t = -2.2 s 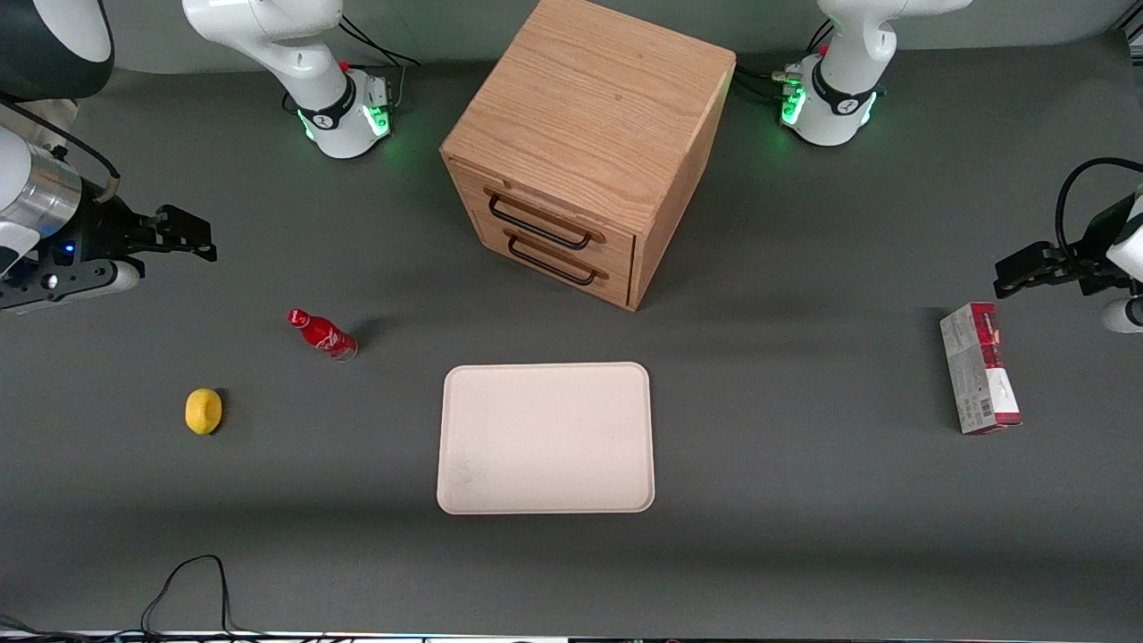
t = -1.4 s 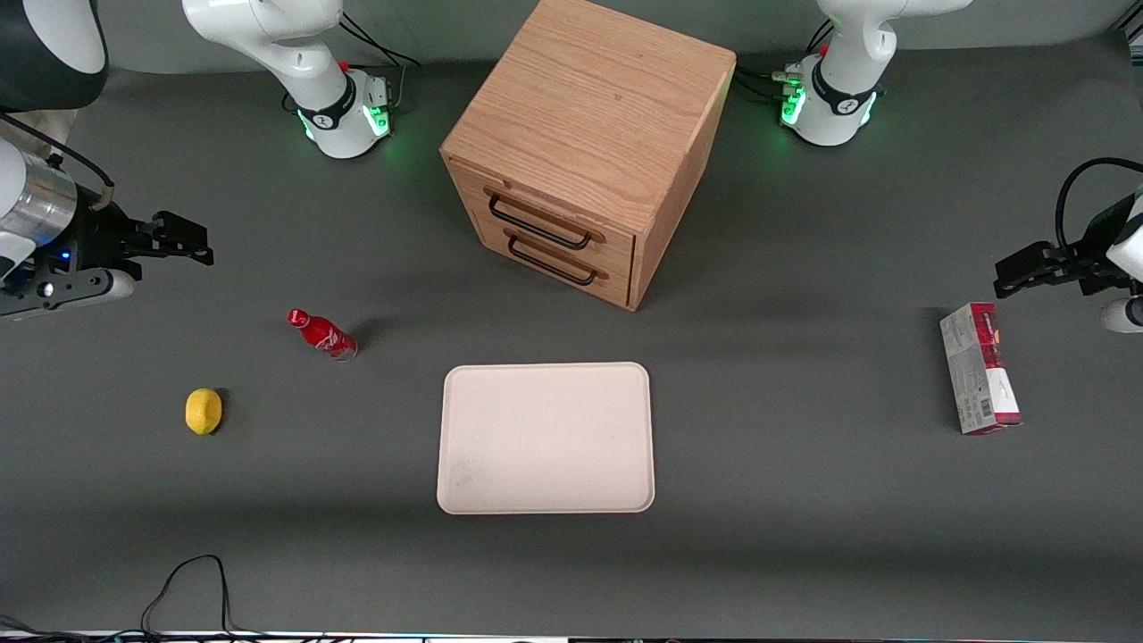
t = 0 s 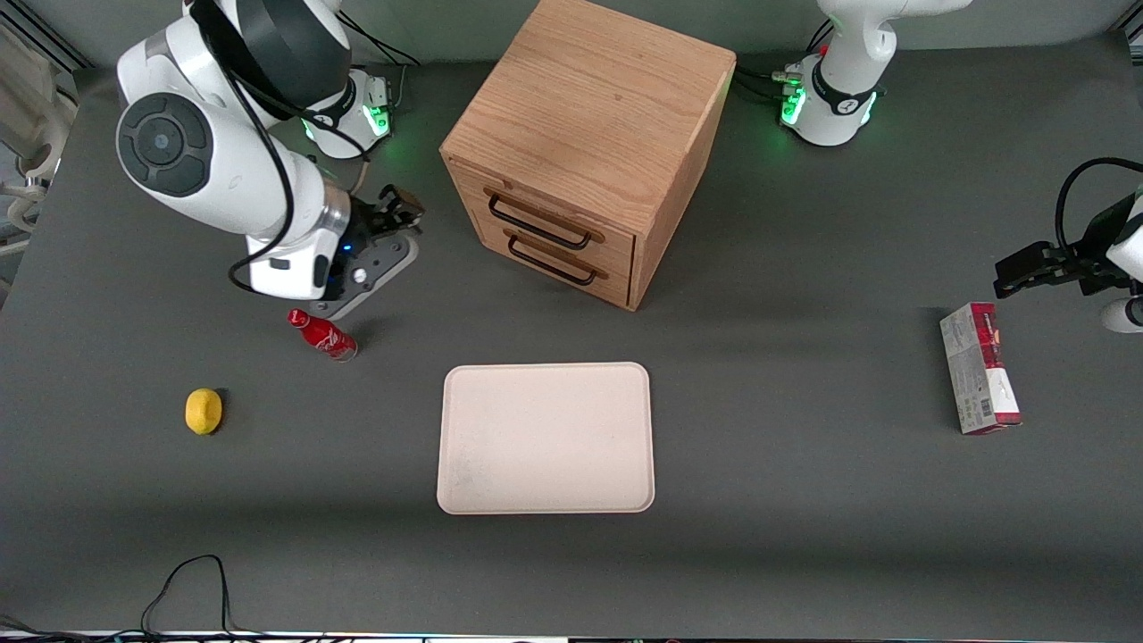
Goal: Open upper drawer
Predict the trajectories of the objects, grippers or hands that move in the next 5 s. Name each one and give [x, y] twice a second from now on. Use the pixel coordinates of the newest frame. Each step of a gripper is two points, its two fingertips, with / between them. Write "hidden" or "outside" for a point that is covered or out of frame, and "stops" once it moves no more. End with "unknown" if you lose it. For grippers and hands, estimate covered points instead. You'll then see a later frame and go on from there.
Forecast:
wooden upper drawer with black handle: [579, 157] [579, 157] [579, 157] [579, 157] [579, 157] [579, 157] [579, 157] [578, 159] [575, 164] [568, 175] [562, 185]
gripper: [363, 271]/[414, 231] [449, 281]/[491, 234] [487, 278]/[525, 229] [502, 271]/[533, 221] [501, 270]/[529, 220] [506, 272]/[534, 224] [514, 273]/[539, 224] [512, 277]/[534, 227] [510, 284]/[533, 234] [499, 296]/[524, 247] [490, 309]/[516, 260]

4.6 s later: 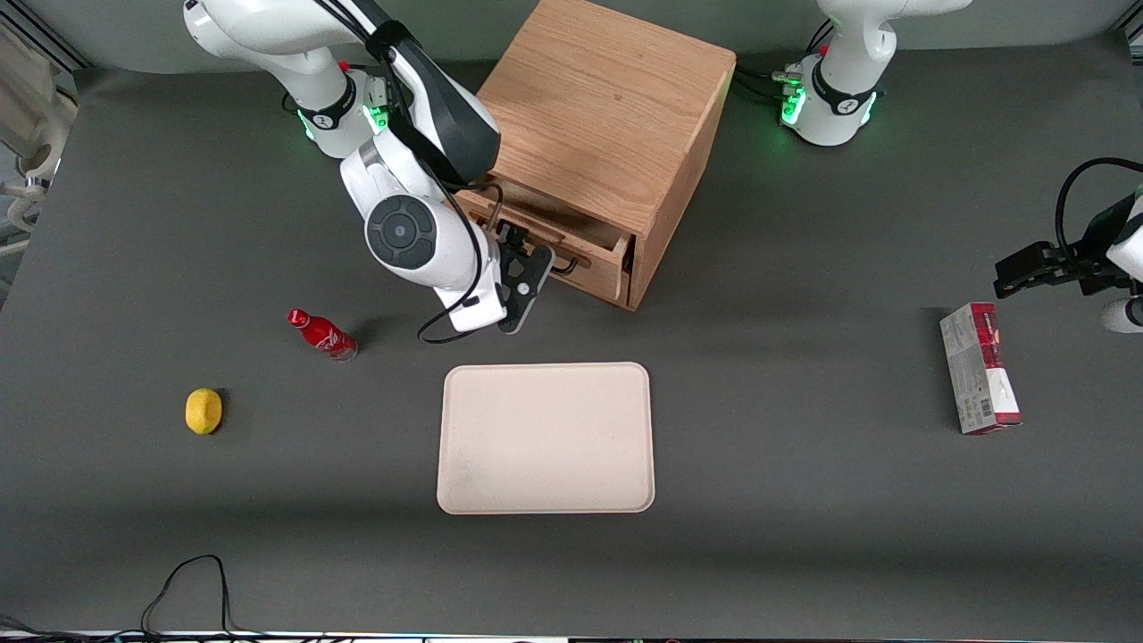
wooden upper drawer with black handle: [566, 179] [561, 188] [557, 195] [553, 200] [548, 210] [543, 220] [540, 226] [535, 235] [528, 248] [521, 258] [515, 268]
gripper: [496, 301]/[521, 252] [487, 312]/[513, 263] [481, 319]/[507, 270] [477, 326]/[504, 277] [471, 339]/[497, 289] [464, 351]/[491, 301] [465, 358]/[493, 308] [456, 374]/[485, 325] [451, 385]/[480, 336] [445, 394]/[474, 345] [434, 407]/[464, 358]

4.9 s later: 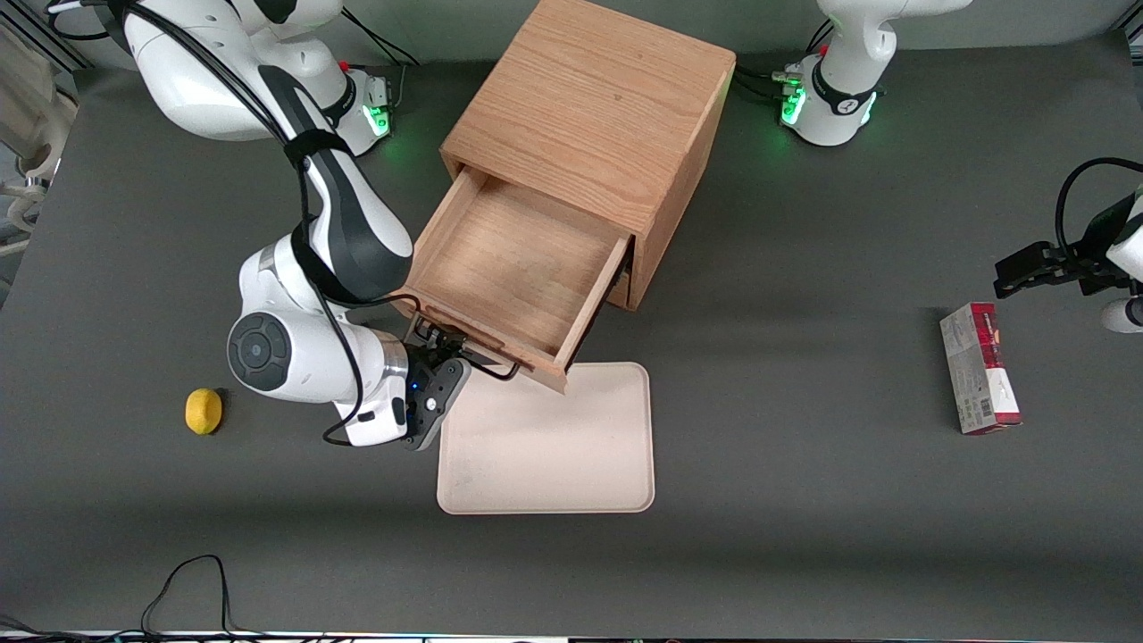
wooden upper drawer with black handle: [516, 266] [510, 277] [507, 283] [506, 285] stops
gripper: [436, 405]/[466, 355] [423, 416]/[453, 367] [420, 424]/[451, 375] [422, 428]/[453, 378] [423, 432]/[454, 382] [418, 437]/[449, 387] [416, 437]/[448, 388] [418, 435]/[449, 385] [400, 428]/[431, 374] [326, 384]/[361, 329] [196, 299]/[245, 254]

